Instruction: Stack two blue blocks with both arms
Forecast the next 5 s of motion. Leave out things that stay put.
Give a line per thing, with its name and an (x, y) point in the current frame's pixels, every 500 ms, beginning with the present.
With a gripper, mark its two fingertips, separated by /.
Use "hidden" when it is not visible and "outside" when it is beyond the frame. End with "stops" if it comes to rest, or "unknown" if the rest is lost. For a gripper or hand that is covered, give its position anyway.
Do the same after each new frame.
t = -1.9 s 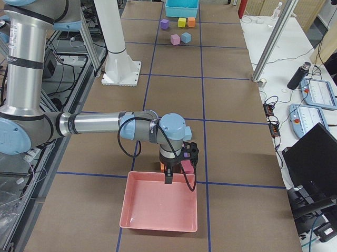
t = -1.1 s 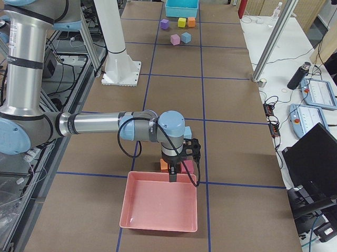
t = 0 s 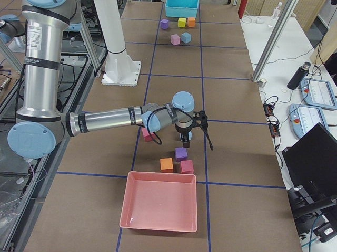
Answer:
light blue block: (185, 134) (185, 134) (185, 134) (185, 134) (185, 133) (186, 114) (187, 95) (188, 75) (185, 74) (182, 73) (182, 73)
robot's right gripper: (184, 128)/(186, 143) (184, 123)/(187, 136) (184, 124)/(188, 136) (184, 129)/(187, 141) (184, 131)/(187, 139) (187, 120)/(190, 127) (191, 89)/(192, 96) (187, 73)/(187, 78) (184, 71)/(183, 76) stops

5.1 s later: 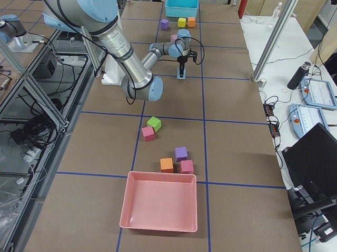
robot's left gripper: outside outside outside outside/(199, 2) (201, 6)/(196, 11) (198, 17)/(193, 20) (194, 27)/(188, 31) (190, 33)/(184, 37) (188, 34)/(183, 38) (187, 37)/(181, 41) (186, 39)/(182, 42)
robot's right gripper: (182, 72)/(182, 77) (187, 62)/(187, 70) (198, 66)/(199, 76) (203, 93)/(206, 105) (191, 136)/(196, 151) (173, 156)/(177, 173) (172, 157)/(174, 175) stops

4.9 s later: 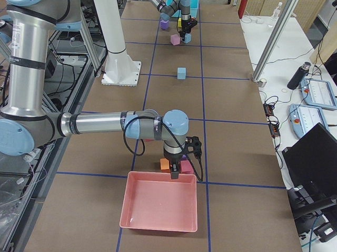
light blue block: (186, 38) (189, 42) (191, 47) (187, 56) (184, 63) (183, 65) stops
robot's left gripper: (186, 39)/(182, 42) (188, 41)/(184, 43) (188, 51)/(187, 54) (183, 58)/(184, 62) (181, 65)/(182, 69) (179, 66)/(180, 71) (178, 67)/(179, 71) (179, 67)/(179, 72) (179, 67)/(180, 72) (180, 63)/(181, 71) (182, 52)/(181, 58)

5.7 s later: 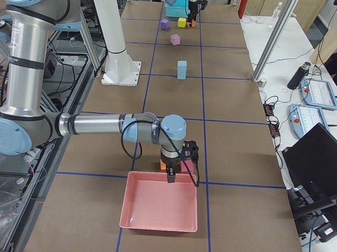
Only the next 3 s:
robot's left gripper: (192, 22)/(189, 28) (196, 1)/(192, 6) outside stops

